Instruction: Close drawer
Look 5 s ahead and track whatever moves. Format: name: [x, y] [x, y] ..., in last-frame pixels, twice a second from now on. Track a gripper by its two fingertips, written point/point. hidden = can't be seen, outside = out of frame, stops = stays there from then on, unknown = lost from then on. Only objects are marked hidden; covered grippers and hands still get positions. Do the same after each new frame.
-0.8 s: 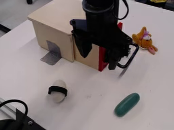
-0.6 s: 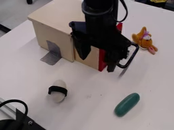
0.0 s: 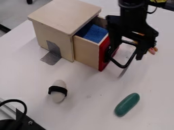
wooden drawer with red front: [96, 41] [96, 41] [96, 41] [96, 41] [97, 42] [89, 39] [81, 36] [73, 32] [72, 32] stops
black robot gripper: [113, 50]/[139, 60] [126, 46]/[146, 56] [125, 53]/[143, 64] [125, 61]/[140, 71] [128, 66]/[133, 68] [119, 62]/[124, 65] [110, 59]/[115, 61] [101, 55]/[106, 57] [106, 45]/[116, 49] [115, 34]/[132, 40] [120, 27]/[141, 34]

